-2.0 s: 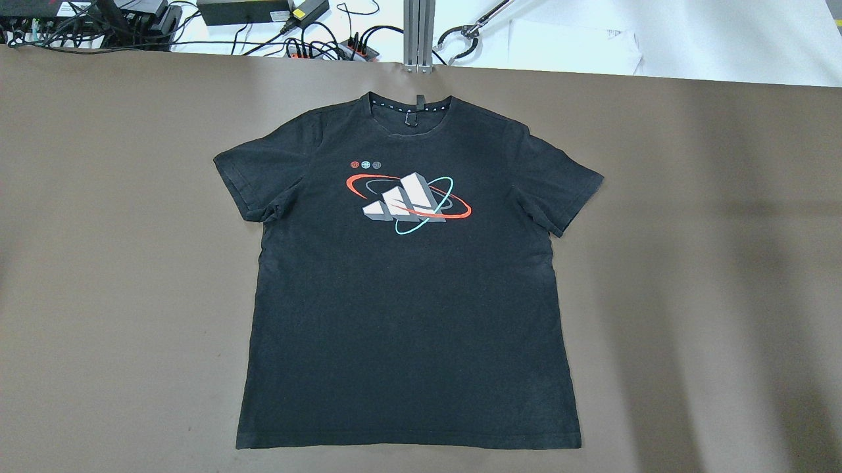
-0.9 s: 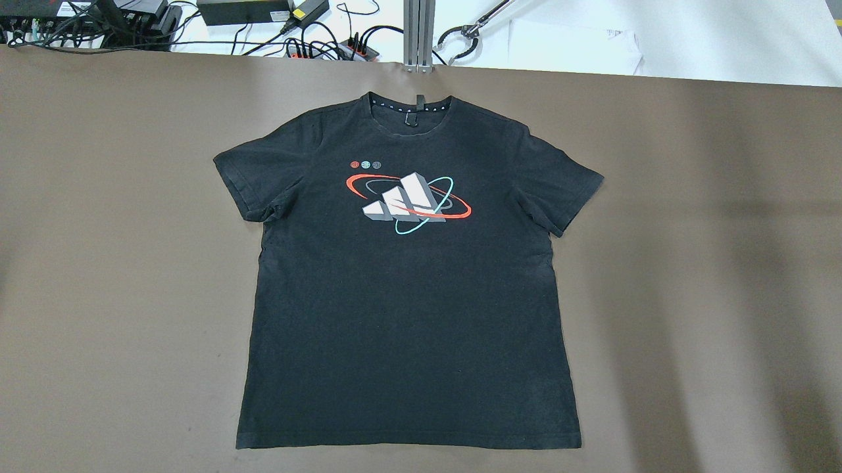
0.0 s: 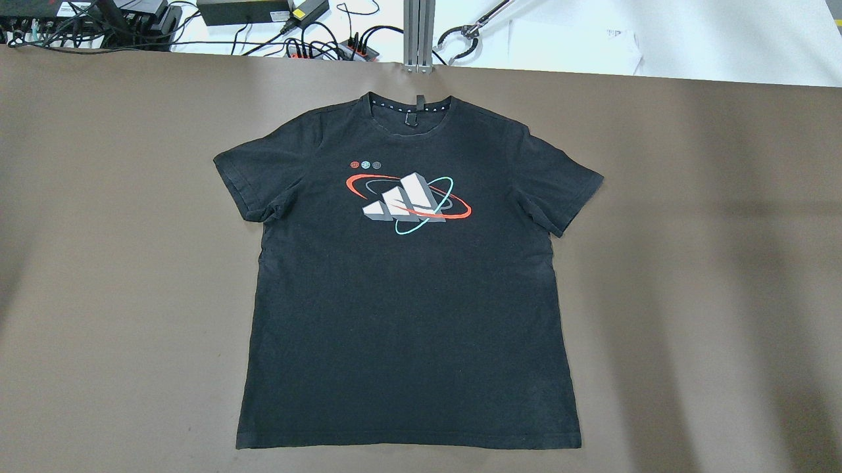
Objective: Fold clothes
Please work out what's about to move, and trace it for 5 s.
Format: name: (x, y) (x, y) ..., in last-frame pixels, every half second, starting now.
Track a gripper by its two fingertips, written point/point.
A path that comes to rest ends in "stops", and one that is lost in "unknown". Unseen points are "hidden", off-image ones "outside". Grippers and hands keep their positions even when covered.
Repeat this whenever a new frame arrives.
robot's left gripper: outside outside (40, 85)/(82, 108) (150, 121)/(187, 137) (198, 143)/(234, 156) (204, 150)/(236, 162) (225, 160)/(226, 161) (234, 154)/(235, 155) (263, 141)/(264, 141) (325, 156)/(326, 156) (365, 184)/(366, 184)
robot's right gripper: outside (840, 158)/outside (715, 152)/(761, 131) (645, 166)/(686, 148) (630, 173)/(669, 155) stops

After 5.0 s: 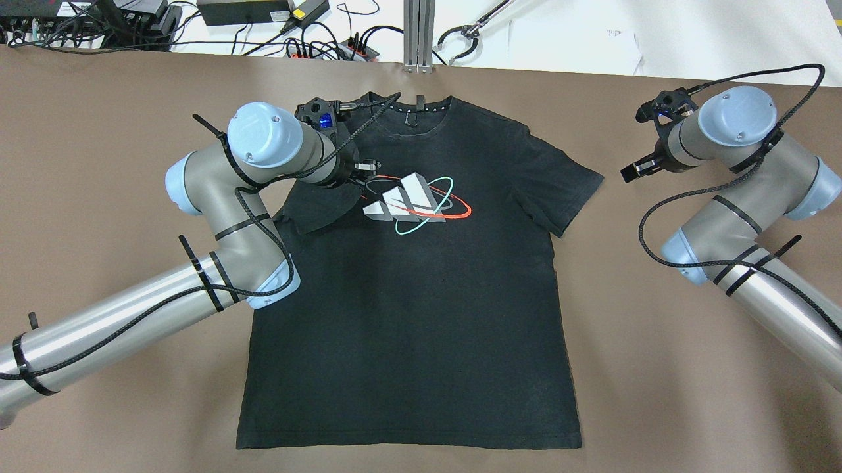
robot's left gripper: (363, 182)/(365, 182) (375, 191)/(377, 190) (366, 183)/(393, 181) (354, 183)/(397, 179) (354, 186)/(396, 183) (352, 189)/(394, 186) (350, 190)/(392, 188) (349, 185)/(391, 182) (322, 169)/(364, 168) (309, 164)/(350, 165) (306, 160)/(347, 161)
robot's right gripper: (632, 176)/(672, 159) (630, 177)/(670, 160) (620, 178)/(660, 162) (588, 180)/(625, 177) (588, 181)/(621, 187) (591, 178)/(611, 182) (590, 177)/(604, 180) (586, 169)/(586, 169) (529, 134)/(529, 135) (452, 161)/(453, 161) (437, 178)/(458, 185)

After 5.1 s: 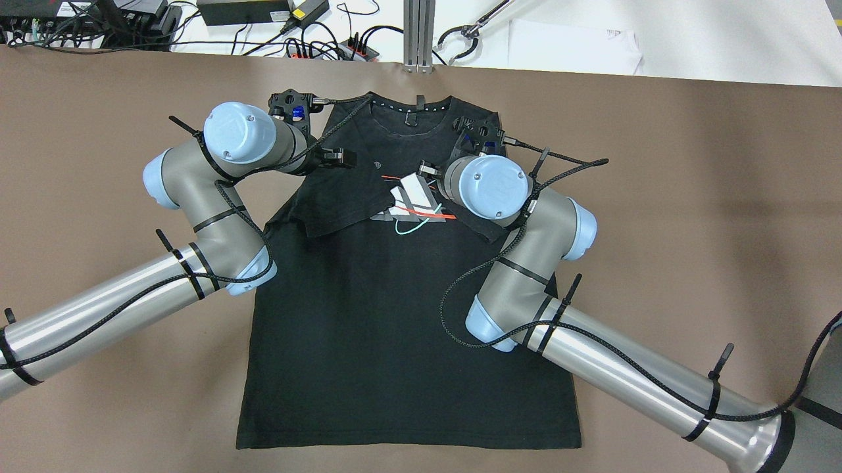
robot's left gripper: (305, 159)/(346, 160) (300, 157)/(342, 156) (255, 209)/(296, 199) (209, 305)/(248, 292) (208, 403)/(245, 389) (216, 437)/(253, 424) (233, 440)/(271, 426) (237, 439)/(273, 426) (254, 434)/(265, 430) stops
robot's right gripper: (438, 178)/(459, 184) (426, 172)/(469, 181) (440, 227)/(485, 238) (451, 316)/(494, 336) (488, 384)/(526, 410) (512, 399)/(550, 424) (511, 399)/(548, 425) (510, 399)/(547, 425) (511, 400)/(548, 425) (521, 402)/(558, 427) (564, 414)/(602, 436)

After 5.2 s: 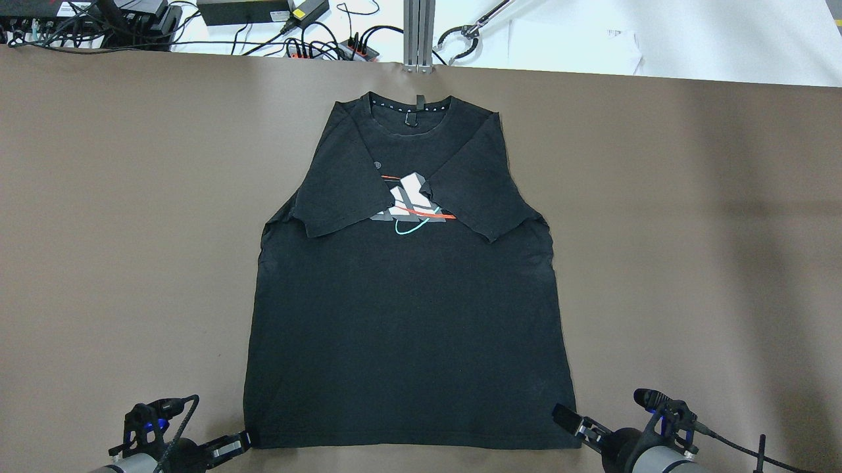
black T-shirt: (408, 286) (408, 286) (408, 286) (407, 286) (407, 285) (409, 267) (410, 259) (395, 337) (391, 340) (389, 312) (391, 292)
robot's left gripper: (259, 434)/(260, 433) (260, 434)/(261, 433) (260, 434)/(262, 433) (262, 432)/(263, 432) (254, 404)/(255, 404) (268, 307)/(269, 306) (255, 357)/(256, 357) outside (201, 376)/(203, 376) (203, 276)/(204, 276) (230, 221)/(231, 220)
robot's right gripper: (568, 418)/(604, 438) (567, 423)/(586, 435) (565, 431)/(578, 438) (571, 432)/(572, 432) (557, 403)/(558, 403) (543, 336)/(544, 336) (543, 405)/(544, 405) outside (576, 454)/(577, 454) (575, 346)/(576, 346) (584, 273)/(585, 274)

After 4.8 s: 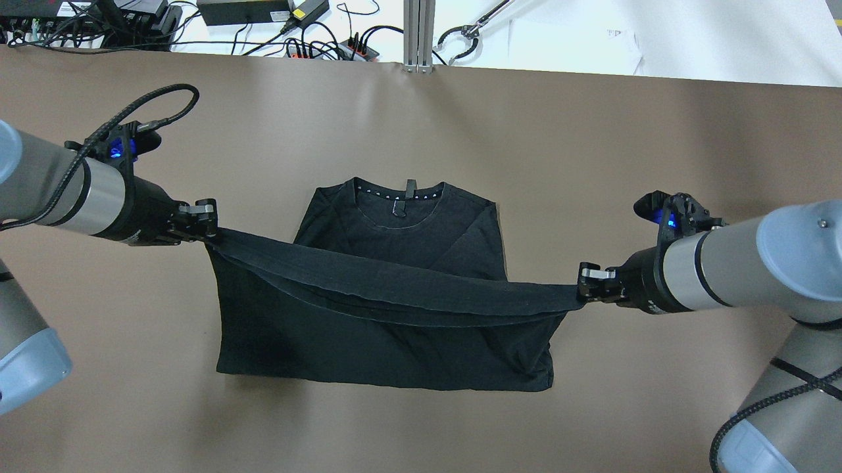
black T-shirt: (387, 296) (394, 286) (394, 283) (395, 284) (394, 284) (393, 285) (393, 285) (393, 285) (393, 285) (393, 285) (388, 278)
robot's left gripper: (220, 237)/(221, 237) (239, 206)/(240, 205) (256, 198)/(257, 198) (269, 207)/(270, 207) (253, 205)/(272, 204) (204, 218)/(250, 215) (204, 291)/(248, 292) (221, 331)/(260, 334) (231, 340)/(254, 342) (243, 344)/(244, 344) (214, 307)/(215, 307)
robot's right gripper: (580, 295)/(581, 295) (587, 245)/(588, 245) (558, 222)/(560, 223) (546, 226)/(547, 226) (537, 227)/(549, 229) (522, 225)/(566, 229) (518, 232)/(562, 236) stops

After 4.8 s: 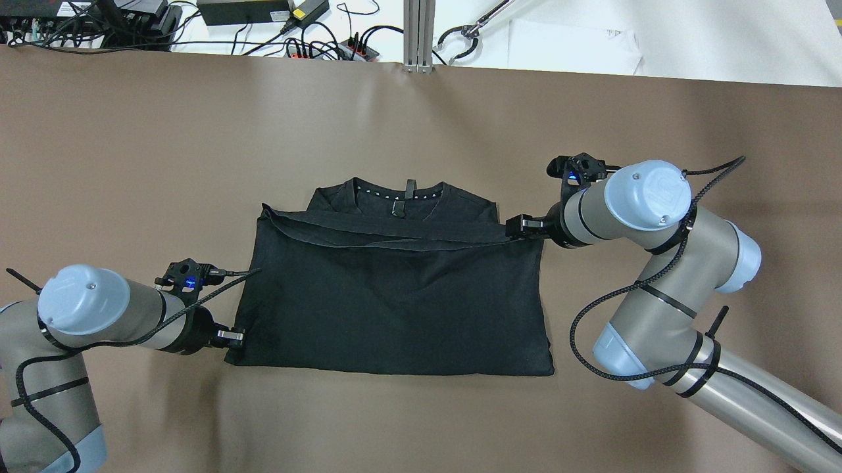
black T-shirt: (393, 285) (377, 263) (370, 235) (371, 222) (372, 221) (371, 222) (371, 222) (371, 222) (372, 225) (379, 241) (385, 256)
robot's left gripper: (224, 331)/(225, 331) (217, 232)/(218, 232) (268, 130)/(269, 130) (296, 107)/(297, 107) (265, 84)/(289, 87) (229, 88)/(270, 93) (228, 93)/(269, 98) (229, 94)/(270, 99) (229, 94)/(270, 99) (230, 94)/(271, 99) (229, 102)/(270, 107)
robot's right gripper: (514, 235)/(558, 239) (514, 235)/(558, 239) (514, 235)/(558, 239) (515, 235)/(559, 239) (509, 232)/(553, 239) (473, 246)/(511, 266) (464, 251)/(492, 274) (460, 255)/(483, 276) (458, 263)/(469, 275) (460, 278)/(462, 279) (468, 336)/(470, 338)

